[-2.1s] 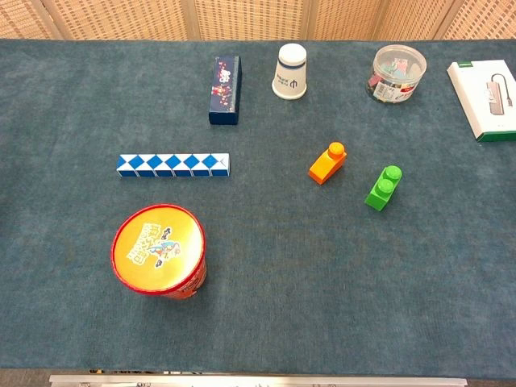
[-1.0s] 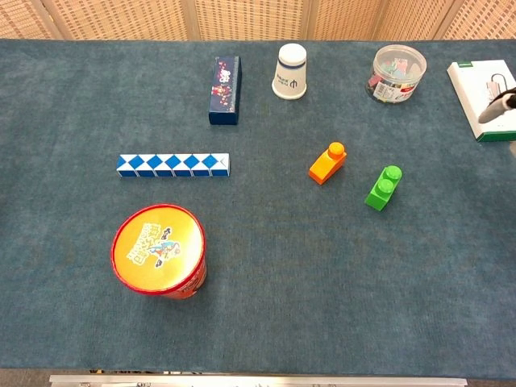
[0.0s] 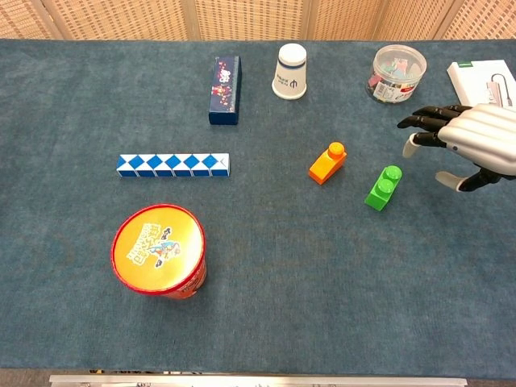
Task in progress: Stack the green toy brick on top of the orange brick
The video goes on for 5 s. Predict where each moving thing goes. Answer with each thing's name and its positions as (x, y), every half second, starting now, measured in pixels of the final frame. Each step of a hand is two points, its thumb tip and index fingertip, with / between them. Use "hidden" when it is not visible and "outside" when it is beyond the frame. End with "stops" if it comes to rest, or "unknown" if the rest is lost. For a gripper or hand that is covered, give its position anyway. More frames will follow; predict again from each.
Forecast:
green toy brick: (383, 188) (383, 188) (383, 188) (383, 188) (383, 188) (385, 189) (386, 187) (376, 174) (352, 150) (336, 144) (330, 136)
five-fingered robot hand: (438, 176)/(406, 155) (430, 182)/(394, 155) (417, 185)/(382, 157) (407, 189)/(374, 162) (399, 195)/(366, 169) (397, 197)/(371, 177) (396, 192)/(378, 177) (387, 180)/(369, 164) (364, 157)/(344, 140) (348, 150)/(330, 134) (341, 143)/(324, 127)

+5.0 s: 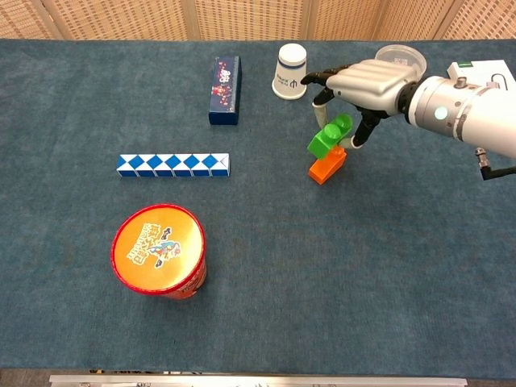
green toy brick: (330, 136) (334, 143) (334, 144) (333, 147) (338, 149) stops
five-fingered robot hand: (341, 143)/(324, 127) (346, 148)/(327, 132) (344, 150)/(327, 135) (343, 152)/(326, 137) (348, 155)/(331, 139) (351, 155)/(333, 140) (351, 153)/(323, 128) (350, 152)/(305, 108) (375, 135)/(330, 81) (464, 139)/(431, 83) outside

